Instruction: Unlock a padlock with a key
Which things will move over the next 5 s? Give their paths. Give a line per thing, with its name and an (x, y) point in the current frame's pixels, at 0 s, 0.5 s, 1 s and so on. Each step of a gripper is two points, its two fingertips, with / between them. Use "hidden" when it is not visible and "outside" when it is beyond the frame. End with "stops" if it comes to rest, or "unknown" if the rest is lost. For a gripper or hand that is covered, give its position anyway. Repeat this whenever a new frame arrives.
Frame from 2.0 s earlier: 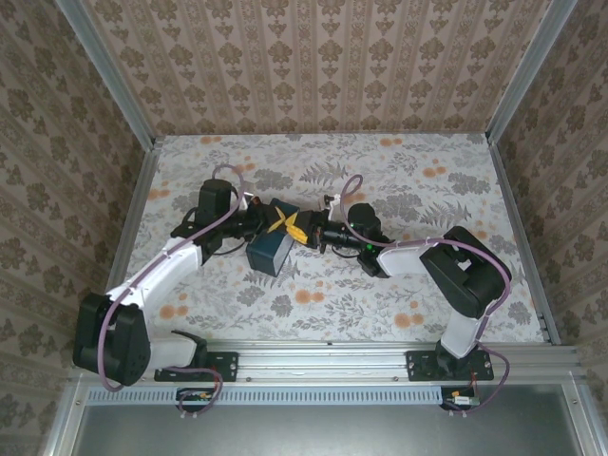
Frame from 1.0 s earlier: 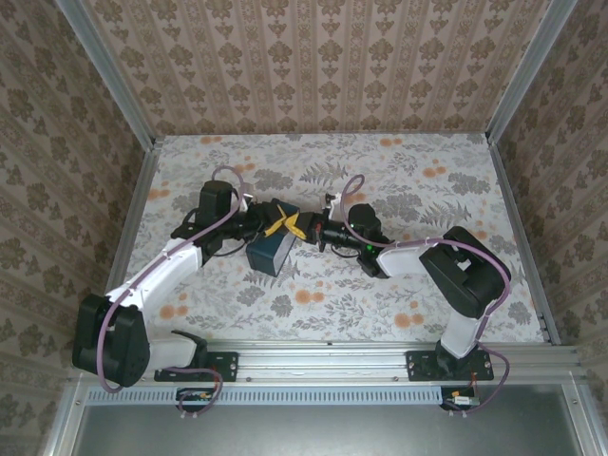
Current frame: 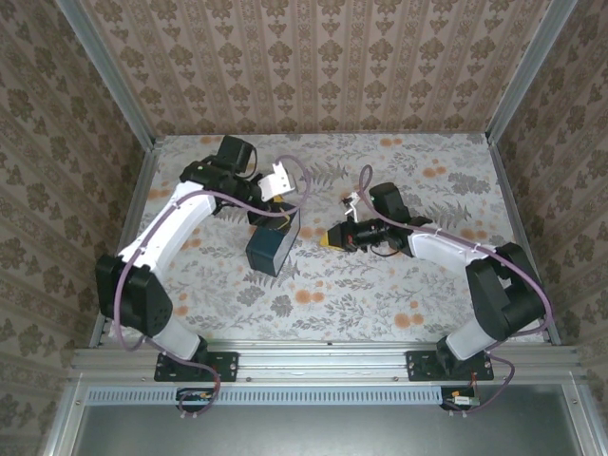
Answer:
robot's left gripper: (283, 201)/(289, 219) (283, 218)/(284, 237) (281, 214)/(282, 235) (291, 218)/(291, 239) (292, 215)/(291, 237) (291, 219)/(290, 240) (289, 221)/(288, 236) stops
robot's right gripper: (322, 242)/(322, 242) (321, 233)/(321, 233) (316, 232)/(316, 232) (312, 232)/(312, 232) (311, 231)/(311, 231) (311, 233)/(311, 233) (308, 233)/(308, 233) (304, 231)/(304, 231) (308, 233)/(308, 233) (307, 230)/(307, 230) (305, 228)/(305, 228)

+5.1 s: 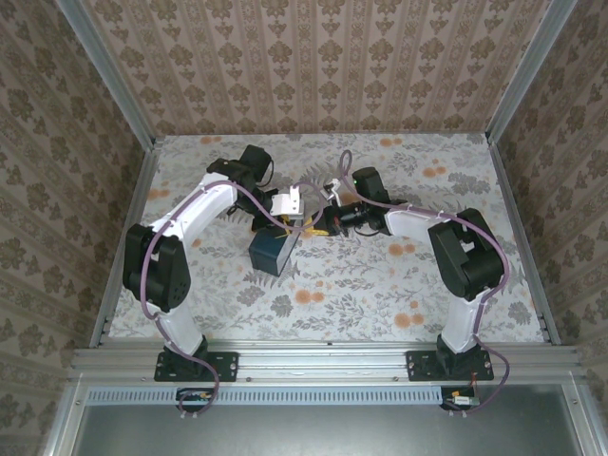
robot's right gripper: (305, 228)/(305, 228) (305, 230)/(305, 230) (304, 229)/(304, 229) (303, 230)/(303, 230) (301, 229)/(301, 229) (298, 226)/(298, 226) (289, 223)/(292, 226) (311, 225)/(315, 223) (300, 228)/(307, 218) (294, 228)/(299, 217) (291, 233)/(295, 222)

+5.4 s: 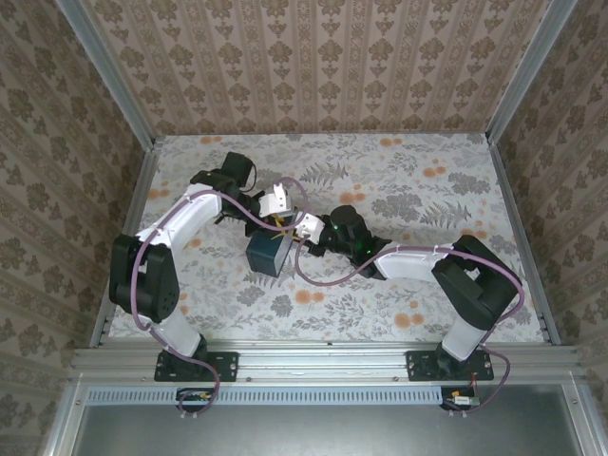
dark teal box with latch: (273, 238) (272, 240) (271, 241) (270, 243) (268, 243) (268, 243) (266, 243) (264, 243) stops
small black padlock: (285, 229) (284, 230) (284, 231) (282, 231) (281, 231) (282, 230) (279, 230) (275, 229) (273, 229) stops
robot's left gripper: (283, 224)/(284, 231) (283, 225)/(284, 231) (285, 227)/(286, 234) (283, 225)/(284, 235) (273, 211)/(278, 232) (246, 205)/(262, 215) (237, 234)/(254, 237) (243, 239)/(255, 241) stops
robot's right gripper: (292, 230)/(295, 223) (292, 226)/(292, 225) (293, 230)/(293, 230) (292, 227)/(292, 227) (294, 222)/(294, 222) (285, 214)/(292, 211) (285, 229)/(291, 223) (279, 230)/(284, 225) (277, 228)/(281, 224) (274, 228)/(278, 223) (271, 224)/(274, 219)

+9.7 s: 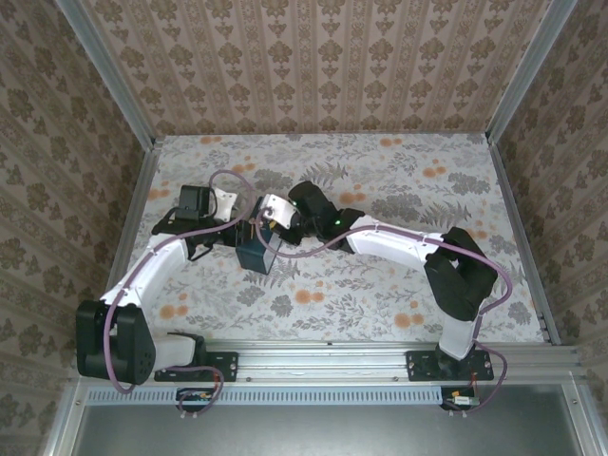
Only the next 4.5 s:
dark teal box with latch: (262, 235) (271, 235) (277, 235) (290, 236) (297, 237) (296, 237) (296, 236) (294, 234) (286, 233) (281, 232)
small black padlock: hidden (283, 227) (286, 227) hidden hidden hidden (379, 234) (381, 228) hidden hidden
robot's left gripper: (246, 230)/(252, 231) (255, 232)/(261, 231) (265, 231)/(269, 230) (273, 230)/(277, 229) (283, 239)/(287, 238) (276, 227)/(283, 224) (276, 230)/(285, 228) (282, 229)/(289, 226) (270, 220)/(278, 218) (236, 196)/(266, 196)
robot's right gripper: (272, 222)/(273, 219) (282, 225)/(284, 224) (291, 225)/(293, 226) (296, 220)/(298, 220) (300, 202)/(302, 202) (371, 197)/(373, 198) (367, 211)/(378, 214) (303, 244)/(304, 244) (294, 233)/(300, 234) (349, 202)/(380, 203)

